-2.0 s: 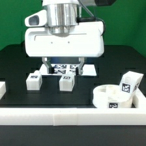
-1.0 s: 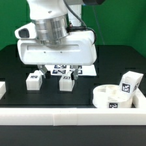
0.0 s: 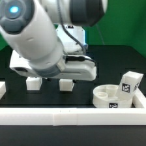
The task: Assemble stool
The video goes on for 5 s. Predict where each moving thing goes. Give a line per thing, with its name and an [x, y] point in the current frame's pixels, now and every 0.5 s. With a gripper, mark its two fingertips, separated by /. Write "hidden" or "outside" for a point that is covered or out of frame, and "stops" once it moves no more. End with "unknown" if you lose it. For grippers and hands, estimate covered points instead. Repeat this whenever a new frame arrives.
white stool leg: [67, 81] [67, 81] [67, 81] [66, 82] [67, 75] [69, 68] [78, 65] [86, 67] [94, 63] [98, 66] [101, 73]
gripper: [51, 80]/[73, 81] [52, 81]/[74, 82] [52, 80]/[74, 81] [58, 82]/[70, 83] [59, 80]/[70, 80] [64, 65]/[76, 65] [68, 65]/[80, 66] [78, 65]/[91, 64] [86, 55]/[101, 55] [90, 57]/[105, 57] [94, 64]/[109, 64]

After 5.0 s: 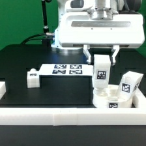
white stool leg: [101, 73] [105, 75] [102, 77] [99, 77] stops
white stool leg: [129, 86] [129, 86] [127, 85] [126, 85] stops
gripper: [94, 64]/[109, 64] [98, 66]/[112, 66] [95, 69]/[109, 69] [94, 70]/[109, 71] [88, 66]/[115, 66] [85, 59]/[113, 59] [83, 62]/[111, 61] [83, 62]/[110, 61] [82, 61]/[107, 64] [86, 65]/[109, 69] [93, 67]/[106, 69]

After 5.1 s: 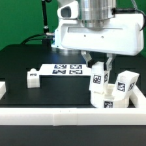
white stool leg: [99, 78] [103, 78] [107, 79] stops
white stool leg: [125, 85] [127, 85] [129, 85] stops
round white stool seat: [110, 97] [112, 97] [113, 97] stops
gripper: [93, 68]/[105, 69] [98, 67]/[107, 70] [105, 67]/[107, 71] [106, 68]/[100, 72] [110, 69]/[101, 72] [112, 60]/[101, 65] [104, 62]/[107, 65] [104, 62]/[123, 64] [101, 64]/[128, 62] [95, 68]/[122, 65] [91, 69]/[113, 65]

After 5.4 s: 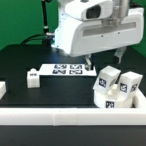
white stool leg: [107, 80] [107, 80] [107, 80] [105, 80] [103, 81] [102, 81] [100, 81] [99, 81] stops
white stool leg: [129, 86] [129, 86] [129, 86] [126, 85] [126, 85] [128, 87] stops
gripper: [91, 69]/[113, 64] [93, 73]/[115, 67] [96, 75]/[117, 69] [97, 76]/[108, 72] [95, 75]/[109, 75] [97, 73]/[110, 76] [104, 74]/[113, 78] [109, 75]/[113, 79] [106, 65]/[117, 71] [101, 66]/[124, 70] [94, 58]/[122, 57]

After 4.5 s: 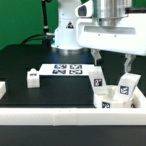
white stool leg: [127, 87] [127, 87] [127, 87] [127, 87] [127, 87] [126, 87] [123, 87] [118, 90] [113, 91] [106, 92] [105, 91]
round white stool seat: [114, 98] [114, 98] [114, 98] [114, 98] [114, 98] [113, 98] [112, 98] [110, 100] [108, 102] [105, 102] [105, 102]
gripper: [101, 66]/[124, 70] [94, 58]/[122, 57] [94, 63]/[117, 60] [99, 70]/[110, 62] [102, 73]/[99, 63] [99, 76]/[94, 66] [96, 74]/[94, 68] [92, 73]/[98, 69] [91, 71]/[103, 70] [91, 70]/[105, 72] [95, 70]/[106, 73]

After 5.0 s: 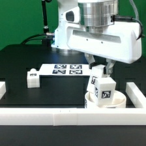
white stool leg: [98, 79] [101, 80] [103, 80] stops
white stool leg: [105, 91] [103, 91] [102, 90] stops
gripper: [95, 70]/[106, 73] [99, 70]/[104, 74] [104, 69]/[104, 75] [108, 55]/[113, 63] [102, 57]/[121, 62] [103, 62]/[130, 60] [98, 67]/[120, 60] [99, 71]/[109, 62] [100, 73]/[104, 63] [96, 74]/[99, 67] [94, 72]/[101, 68]

